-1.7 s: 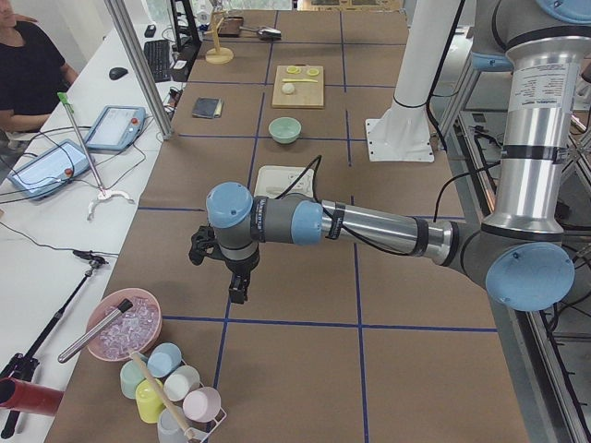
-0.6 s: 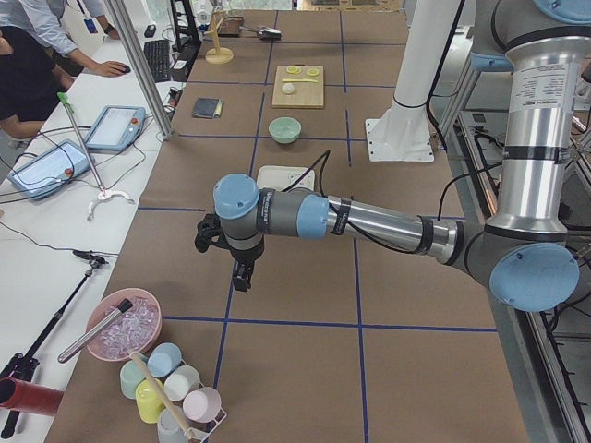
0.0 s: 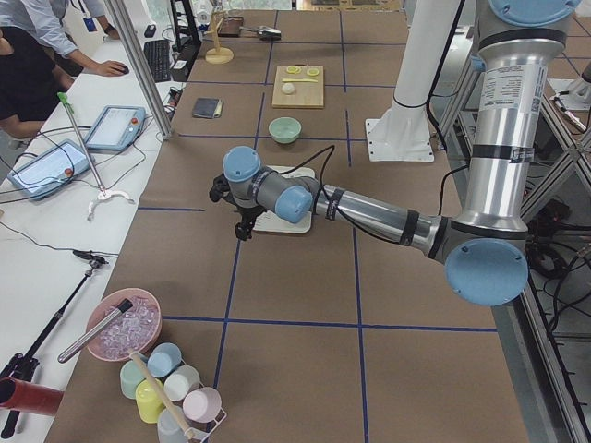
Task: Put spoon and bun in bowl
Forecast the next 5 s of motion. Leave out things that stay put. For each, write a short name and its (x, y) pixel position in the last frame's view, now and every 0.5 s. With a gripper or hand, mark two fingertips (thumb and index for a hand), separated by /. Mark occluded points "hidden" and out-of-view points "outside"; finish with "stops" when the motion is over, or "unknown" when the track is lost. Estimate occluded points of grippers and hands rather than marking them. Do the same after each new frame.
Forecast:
white spoon: hidden hidden (292, 190) (292, 190) (291, 187) (288, 175) (284, 164) (282, 143) (280, 117) (279, 124) hidden
robot's left gripper: (249, 235)/(264, 212) (262, 204)/(272, 183) (274, 198)/(281, 179) (280, 198)/(287, 181) (280, 199)/(286, 185) (281, 193)/(282, 190) (277, 174)/(278, 171) (278, 135)/(279, 132) (275, 119)/(276, 116) (276, 124)/(278, 121) (275, 131)/(283, 118)
robot's right gripper: (296, 8)/(296, 1) (296, 10)/(295, 4) (296, 11)/(295, 5) (297, 12)/(295, 6) (297, 12)/(295, 6) (298, 12)/(296, 7) (298, 12)/(297, 7) (298, 13)/(297, 8) (298, 19)/(297, 14) (297, 38)/(298, 33) (295, 62)/(296, 55)

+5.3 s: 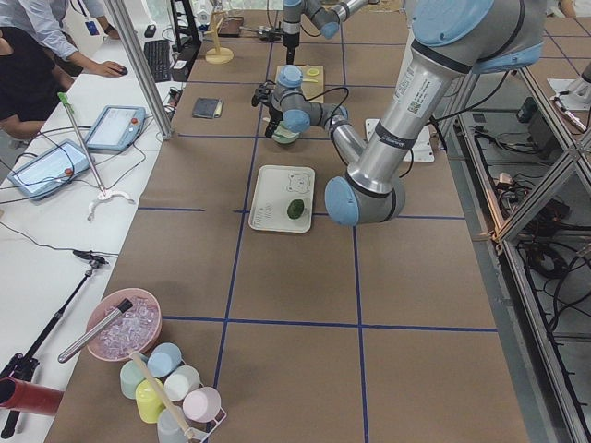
robot's left gripper: (269, 137)/(276, 124) (261, 146)/(271, 134) (261, 149)/(271, 136) (261, 152)/(271, 140) (257, 162)/(268, 150) (249, 168)/(262, 157) (249, 169)/(262, 157) (250, 175)/(263, 163) (245, 190)/(260, 179) (224, 228)/(247, 212) (224, 278)/(247, 255)
robot's right gripper: (290, 75)/(292, 67) (289, 89)/(291, 80) (290, 92)/(291, 85) (289, 90)/(289, 89) (286, 100)/(287, 99) (285, 115)/(286, 114) (283, 125)/(286, 122) (283, 121)/(290, 113) (282, 91)/(288, 84) (283, 47)/(286, 40) (294, 16)/(294, 8)

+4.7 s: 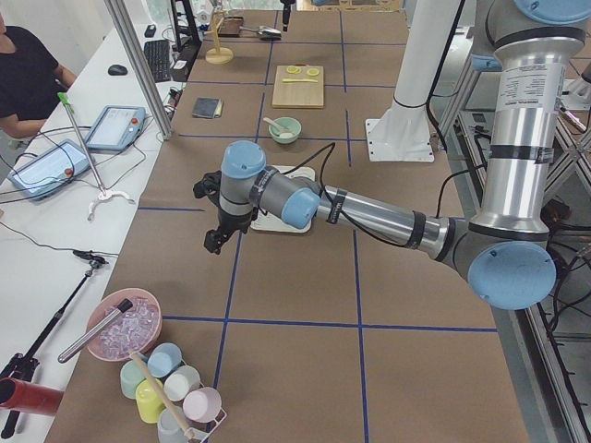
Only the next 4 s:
hand of person in black shirt on the left: outside outside outside outside outside outside outside (73, 73)/(79, 72) (92, 63)/(101, 61)
robot's left gripper: (217, 251)/(242, 233) (234, 288)/(255, 262) (244, 296)/(260, 267) (244, 296)/(260, 266) (248, 300)/(262, 270) (252, 308)/(263, 276) (254, 306)/(264, 274) (256, 304)/(266, 272) (252, 298)/(263, 267)
robot's right gripper: (287, 32)/(289, 24) (298, 8)/(298, 0) stops

